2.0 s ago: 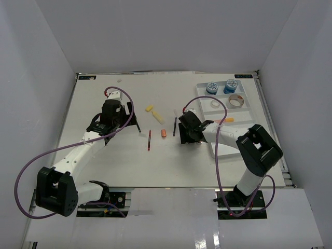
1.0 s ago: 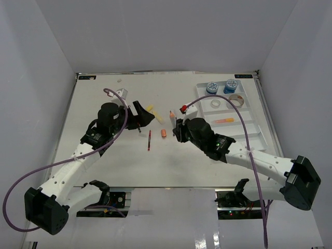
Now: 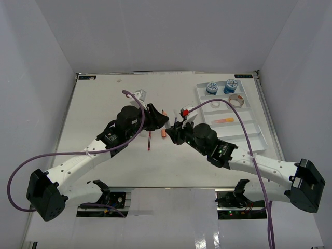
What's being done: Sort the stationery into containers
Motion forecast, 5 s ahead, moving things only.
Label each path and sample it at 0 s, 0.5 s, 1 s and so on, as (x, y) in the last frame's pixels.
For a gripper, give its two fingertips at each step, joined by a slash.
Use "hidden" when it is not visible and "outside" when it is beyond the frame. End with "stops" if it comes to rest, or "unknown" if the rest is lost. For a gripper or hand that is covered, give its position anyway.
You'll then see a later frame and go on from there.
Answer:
orange highlighter with grey barrel: (167, 119) (167, 121) (169, 123) (171, 126) (174, 129) (175, 129) (179, 130) (185, 130) (192, 130) (198, 130) (195, 132)
robot's left gripper: (163, 118)/(168, 118) (165, 116)/(167, 116) (165, 116)/(167, 116) (169, 118)/(171, 119) (176, 124)/(177, 126) (177, 124)/(178, 126) (176, 124)/(178, 127) (161, 114)/(174, 121) (156, 128)/(170, 126) (158, 131)/(168, 129) (159, 134)/(166, 133)
robot's right gripper: (166, 129)/(169, 127) (166, 131)/(169, 128) (163, 134)/(173, 127) (171, 136)/(181, 125) (168, 140)/(171, 127) (168, 137)/(169, 132) (168, 137)/(168, 134) (180, 136)/(181, 134) (191, 133)/(193, 132) (193, 135)/(195, 134) (193, 135)/(195, 133)

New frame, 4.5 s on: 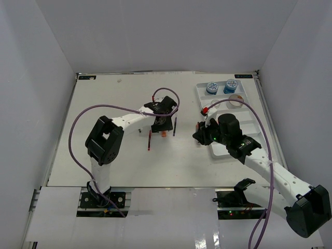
orange highlighter with grey barrel: (198, 130) (195, 132) (192, 134) (185, 131) (174, 125) (167, 120) (164, 116) (162, 114) (162, 112) (161, 111) (161, 110)
orange highlighter cap: (163, 133) (164, 127) (165, 120) (164, 112) (161, 102) (160, 98) stops
robot's left gripper: (158, 131)/(168, 130) (159, 134)/(165, 133) (162, 130)/(166, 129) (163, 99)/(167, 99) (158, 100)/(162, 100) stops
robot's right gripper: (193, 135)/(195, 134) (193, 135)/(195, 133) (190, 139)/(191, 138) (176, 138)/(178, 137) (164, 130)/(166, 129) (161, 127)/(162, 126) (158, 122)/(159, 121) (157, 123)/(158, 122) (156, 120)/(157, 119) (155, 118)/(157, 117) (155, 118)/(157, 116)

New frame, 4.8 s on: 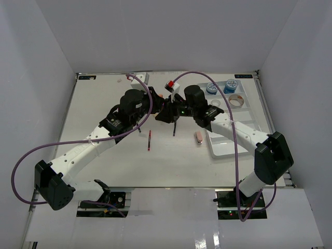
orange highlighter with grey barrel: (161, 110) (161, 110) (160, 110) (161, 109) (161, 109) (162, 108) (176, 116) (195, 127) (188, 132) (184, 133) (182, 132)
orange highlighter cap: (161, 98) (160, 98) (160, 98) (161, 98) (172, 120) (185, 143) (209, 168) (224, 179) (226, 181) stops
blue pen: (175, 126) (175, 126) (175, 126) (175, 126) (177, 126) (178, 127) (182, 125) stops
robot's left gripper: (159, 99)/(163, 99) (159, 99)/(164, 99) (158, 100)/(162, 99) (156, 101)/(163, 100) (156, 101)/(164, 101) (151, 97)/(162, 96) (151, 107)/(163, 107) (158, 127)/(169, 130) (169, 127)/(176, 135) (178, 125)/(182, 131) (182, 126)/(184, 130)
robot's right gripper: (155, 118)/(157, 116) (155, 118)/(157, 117) (155, 118)/(157, 116) (156, 117)/(157, 116) (156, 116)/(157, 115) (156, 115)/(157, 113) (183, 124)/(185, 123) (194, 132)/(196, 131) (183, 139)/(184, 137) (176, 137)/(177, 135) (175, 138)/(176, 136)

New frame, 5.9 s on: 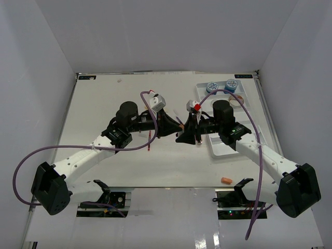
orange highlighter with grey barrel: (181, 132) (179, 133) (178, 135) (178, 134) (179, 131) (178, 129) (178, 127) (177, 125) (177, 123) (177, 124) (176, 128)
robot's left gripper: (182, 127)/(182, 128) (180, 129)/(181, 131) (180, 130)/(180, 132) (180, 131)/(180, 133) (174, 124)/(178, 137) (176, 128)/(178, 138) (177, 131)/(179, 141) (181, 131)/(182, 139) (182, 134)/(182, 137) (182, 135)/(182, 137) (179, 139)/(179, 141)
robot's right gripper: (175, 140)/(175, 135) (176, 140)/(176, 135) (176, 139)/(176, 136) (176, 139)/(177, 137) (177, 136)/(177, 134) (176, 133)/(177, 131) (175, 131)/(175, 129) (175, 128)/(175, 127) (174, 128)/(174, 126) (174, 129)/(175, 126) (175, 132)/(176, 126)

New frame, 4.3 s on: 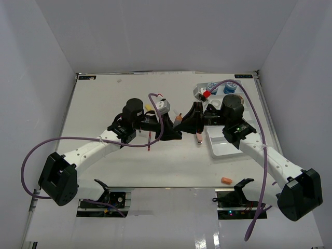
orange highlighter with grey barrel: (177, 123) (176, 126) (176, 127) (176, 127) (176, 127) (175, 127) (171, 122) (157, 115) (149, 112) (147, 111) (146, 110)
robot's left gripper: (182, 135)/(182, 137) (180, 138)/(180, 140) (179, 139)/(179, 141) (179, 138)/(179, 140) (181, 132)/(182, 138) (182, 133)/(182, 137) (179, 132)/(179, 134) (159, 122)/(160, 124) (152, 120)/(154, 121) (150, 119)/(152, 120) (149, 118)/(151, 119)
robot's right gripper: (174, 128)/(174, 126) (175, 132)/(175, 126) (175, 129)/(175, 125) (175, 127)/(175, 125) (175, 128)/(175, 126) (175, 126)/(175, 124) (177, 132)/(178, 123) (196, 142)/(209, 140) (216, 159)/(232, 166) (218, 168)/(235, 177) (219, 171)/(234, 180)

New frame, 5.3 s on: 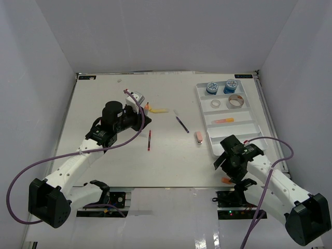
orange highlighter with grey barrel: (146, 110) (146, 110) (146, 110) (146, 110) (145, 110) (139, 108) hidden hidden hidden hidden hidden
orange highlighter cap: (226, 181) (226, 181) (224, 175) (223, 174) (210, 166) (190, 151) hidden hidden hidden (169, 149) (169, 149)
robot's left gripper: (149, 118)/(151, 119) (149, 118)/(151, 119) (149, 118)/(151, 120) (148, 118)/(150, 120) (148, 118)/(150, 119) (136, 115)/(139, 116) (122, 117)/(125, 117) (123, 116)/(126, 116) stops
robot's right gripper: (217, 169)/(229, 180) (217, 170)/(228, 182) (214, 169)/(224, 178) (220, 170)/(226, 176) (214, 165)/(218, 167) (178, 149)/(181, 146) (172, 154)/(173, 150) (169, 158)/(172, 146) (173, 156)/(178, 145) (173, 150)/(179, 139) (171, 140)/(180, 132)

